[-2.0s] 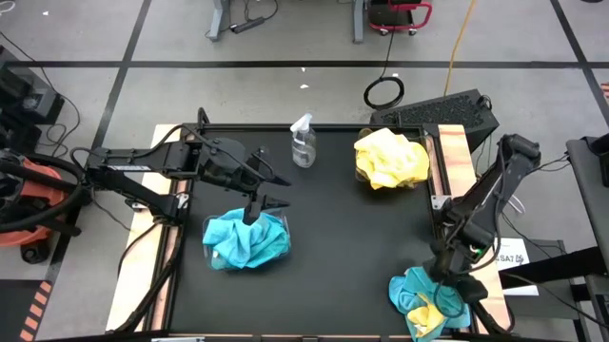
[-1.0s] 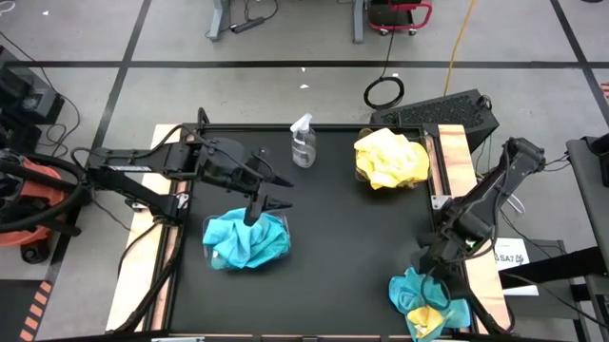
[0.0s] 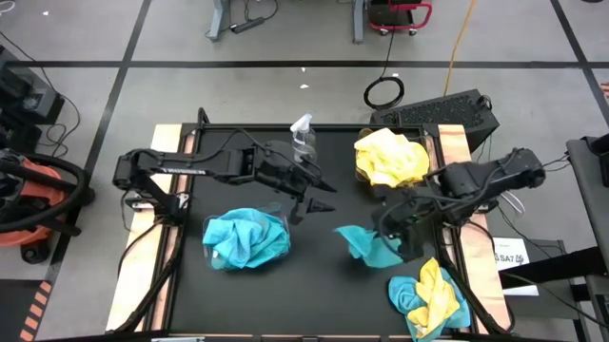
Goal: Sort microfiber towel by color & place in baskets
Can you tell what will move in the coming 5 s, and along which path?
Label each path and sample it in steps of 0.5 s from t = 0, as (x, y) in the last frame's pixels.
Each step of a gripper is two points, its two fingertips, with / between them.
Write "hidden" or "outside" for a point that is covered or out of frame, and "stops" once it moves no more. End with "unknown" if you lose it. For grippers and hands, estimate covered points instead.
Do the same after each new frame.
teal microfiber towel: (371, 246) (357, 233) (343, 219) (338, 214) (330, 211) (310, 214) (287, 223) (264, 231) (256, 234) stops
robot's left gripper: (336, 191)/(333, 209) (341, 196)/(337, 216) (342, 200)/(336, 224) (343, 208)/(338, 222) (332, 209)/(332, 210) (308, 214)/(308, 214) (270, 226)/(270, 227) (256, 237)/(256, 237) (255, 244)/(255, 244) (254, 246)/(254, 248) (253, 247)/(255, 263)
robot's right gripper: (373, 236)/(373, 236) (355, 215)/(355, 215) (331, 207)/(331, 207) (331, 197)/(331, 197) (351, 205)/(351, 205) (354, 213)/(349, 200) (363, 209)/(357, 188) (367, 204)/(362, 187) stops

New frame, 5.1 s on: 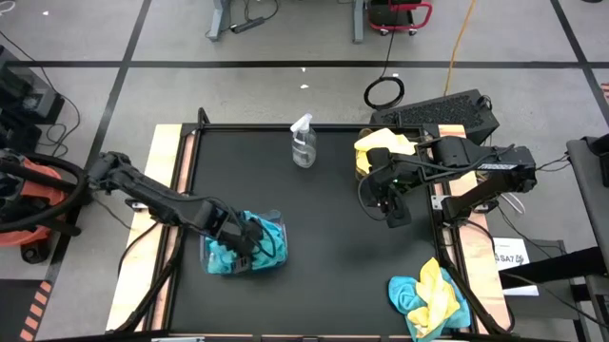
teal microfiber towel: (255, 238) (255, 239) (258, 242) (261, 244) (264, 246) stops
robot's left gripper: (252, 245)/(254, 262) (249, 243)/(250, 260) (252, 240)/(253, 250) (254, 245)/(254, 246) (262, 245)/(263, 246) (266, 236)/(268, 246) (275, 234)/(274, 244) (275, 240)/(271, 251) (277, 238)/(271, 250) (277, 236)/(271, 247) (279, 231)/(272, 242)
robot's right gripper: (370, 204)/(366, 188) (371, 204)/(366, 188) (371, 204)/(366, 188) (371, 203)/(366, 188) (371, 202)/(366, 186) (364, 205)/(358, 189) (353, 219)/(346, 204) (324, 217)/(318, 202) (289, 224)/(284, 210) (276, 228)/(272, 215) (266, 223)/(263, 210)

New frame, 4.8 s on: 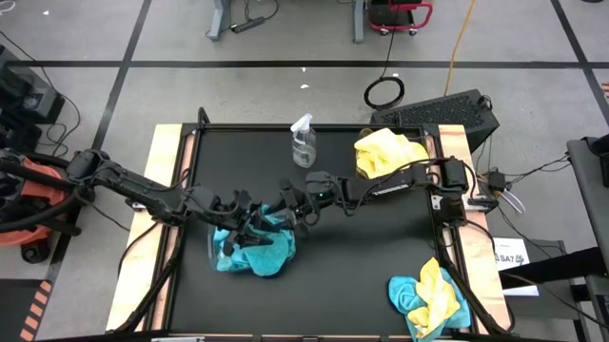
robot's left gripper: (278, 233)/(272, 244) (280, 226)/(274, 238) (281, 224)/(275, 235) (274, 242)/(267, 249) (261, 243)/(262, 252) (256, 244)/(260, 253) (257, 251)/(261, 259) (258, 253)/(260, 260) (259, 245)/(256, 254) (275, 205)/(274, 219) (289, 198)/(288, 212)
robot's right gripper: (268, 226)/(265, 213) (264, 222)/(263, 216) (266, 222)/(266, 221) (273, 228)/(273, 228) (276, 231)/(276, 231) (277, 221)/(277, 220) (292, 201)/(291, 199) (346, 204)/(344, 203) (375, 218)/(373, 217) (395, 231)/(392, 228) (417, 248)/(413, 238)

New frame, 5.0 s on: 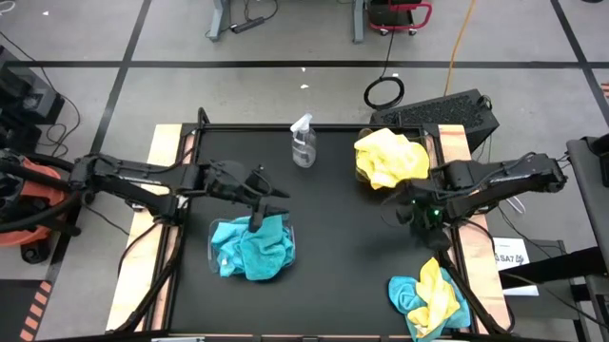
yellow microfiber towel: (433, 299) (433, 299) (433, 299) (433, 301) (432, 301) (431, 300) (427, 300) (420, 296) (412, 266) (402, 219) (399, 172)
robot's left gripper: (289, 198)/(288, 212) (306, 188)/(304, 202) (310, 176)/(310, 191) stops
robot's right gripper: (417, 248)/(413, 238) (423, 269)/(419, 259) (431, 290)/(426, 280) (444, 310)/(437, 300) (450, 309)/(444, 298) (445, 300)/(444, 298) (440, 300)/(440, 300) (431, 294)/(431, 294) (414, 263)/(414, 263) (409, 205)/(409, 205) (415, 156)/(415, 156)

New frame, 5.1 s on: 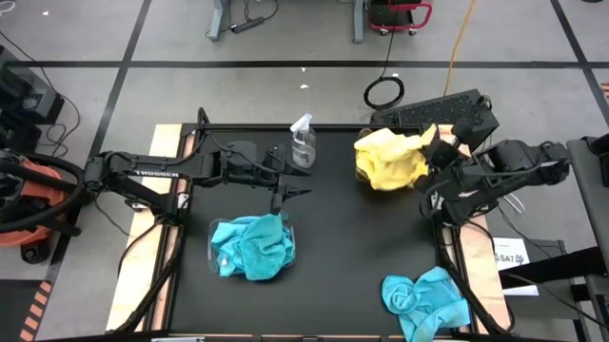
yellow microfiber towel: (402, 161) (398, 145) (395, 150) (393, 155) (392, 158) (391, 161) stops
robot's right gripper: (419, 147)/(419, 147) (412, 128)/(412, 128) (403, 126)/(403, 126) (395, 149)/(395, 149) (389, 164)/(389, 164) (386, 172)/(386, 172) (387, 168)/(389, 162) (394, 155)/(399, 146) (400, 182)/(401, 173) (414, 209)/(411, 199) (411, 237)/(407, 228)

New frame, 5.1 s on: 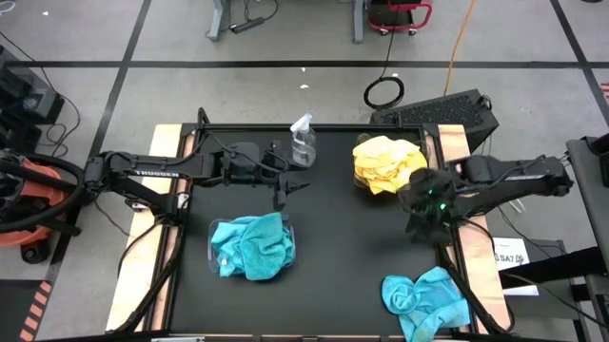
light blue microfiber towel: (425, 303) (425, 303) (425, 303) (425, 303) (425, 304) (422, 303) (401, 282) (381, 258) (362, 236) (343, 216) (329, 208)
robot's left gripper: (307, 169)/(310, 183) (306, 170)/(308, 185) (306, 170)/(308, 185) (306, 170)/(308, 185) (306, 171)/(309, 186) (307, 172)/(309, 186) (310, 179)/(309, 194) (310, 179)/(309, 200) (318, 177)/(317, 200) (329, 176)/(328, 197) (330, 184)/(325, 204)
robot's right gripper: (412, 242)/(408, 232) (426, 273)/(421, 263) (435, 299)/(429, 288) (435, 311)/(431, 298) (428, 305)/(426, 297) (430, 291)/(430, 291) (410, 268)/(410, 268) (387, 249)/(387, 249) (369, 222)/(369, 222) (352, 202)/(352, 202) (328, 183)/(328, 183)

